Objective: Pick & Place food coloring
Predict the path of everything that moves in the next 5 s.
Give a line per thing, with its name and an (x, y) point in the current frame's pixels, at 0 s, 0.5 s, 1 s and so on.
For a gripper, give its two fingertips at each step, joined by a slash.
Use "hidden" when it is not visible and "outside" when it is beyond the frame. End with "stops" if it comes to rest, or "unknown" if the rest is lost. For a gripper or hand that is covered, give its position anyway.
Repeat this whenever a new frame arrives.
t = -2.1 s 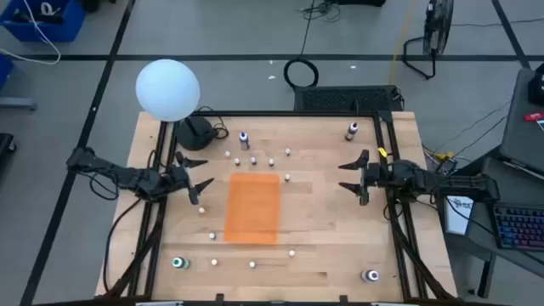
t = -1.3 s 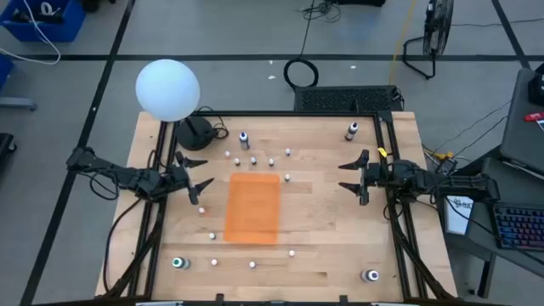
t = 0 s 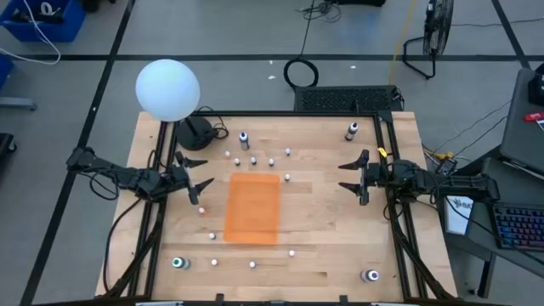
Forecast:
robot's right gripper: (337, 184)/(337, 170) (337, 184)/(337, 170) (337, 184)/(337, 170) (337, 184)/(337, 170) (337, 184)/(337, 170) (337, 184)/(337, 170) (337, 180)/(338, 169) (338, 171)/(340, 161) (338, 169)/(341, 158) (341, 132)/(352, 123) (300, 134)/(307, 122)

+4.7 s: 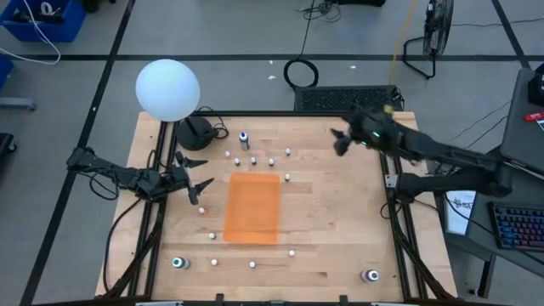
robot's right gripper: (328, 128)/(337, 117) (291, 140)/(296, 127) (285, 151)/(289, 140) (284, 153)/(288, 142) (285, 152)/(288, 144) (285, 155)/(288, 147) (283, 153)/(286, 145) (284, 152)/(286, 147) (278, 151)/(278, 148) (256, 185)/(255, 182) (258, 195)/(258, 192)

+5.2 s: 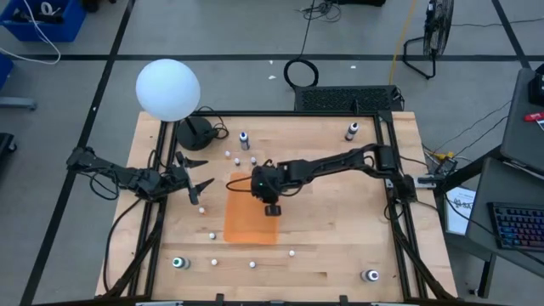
robot's right gripper: (260, 197)/(260, 195) (259, 196)/(258, 192) (257, 195)/(256, 185) (283, 180)/(284, 169) (284, 180)/(286, 168) (285, 179)/(287, 168) (284, 179)/(287, 168) (283, 179)/(285, 169) (285, 178)/(286, 171) (284, 178)/(284, 176) (281, 171)/(281, 169)

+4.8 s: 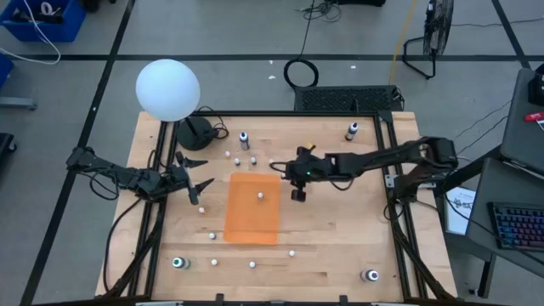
small white-capped food coloring bottle: (283, 175) (269, 174) hidden hidden hidden hidden (265, 193) stops
robot's right gripper: (283, 175)/(283, 172) (269, 174)/(269, 171) (265, 191)/(265, 188) (265, 195)/(265, 192) (265, 193)/(265, 190) (265, 196)/(265, 188) (284, 212)/(284, 203) (292, 255)/(290, 242) (292, 259)/(291, 246) (291, 261)/(290, 250) (291, 260)/(290, 250)

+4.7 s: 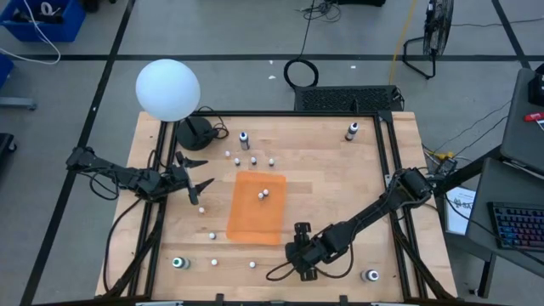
small white-capped food coloring bottle: hidden hidden hidden hidden (275, 212) hidden hidden hidden hidden (269, 203) (269, 203)
robot's right gripper: (292, 259)/(291, 249) (289, 259)/(288, 249) (289, 257)/(288, 250) (288, 254)/(288, 251) (273, 215)/(272, 211) (259, 206)/(259, 203) (268, 208)/(267, 206) (266, 205)/(265, 201) (267, 207)/(267, 199) (271, 198)/(271, 191) (322, 180)/(324, 173)

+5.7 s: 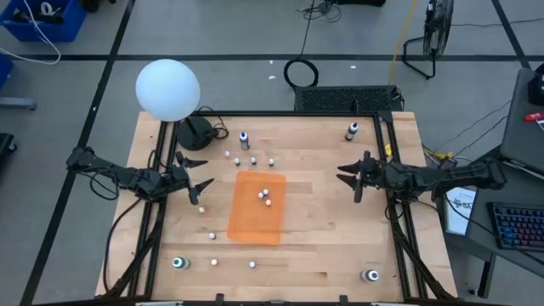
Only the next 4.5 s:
robot's left gripper: (210, 162)/(215, 178) (210, 162)/(215, 178) (210, 162)/(215, 178) (209, 161)/(215, 177) (199, 146)/(209, 158) (207, 142)/(217, 154) (215, 145)/(225, 156) (217, 147)/(225, 160) (225, 146)/(231, 160) (225, 147)/(231, 160)

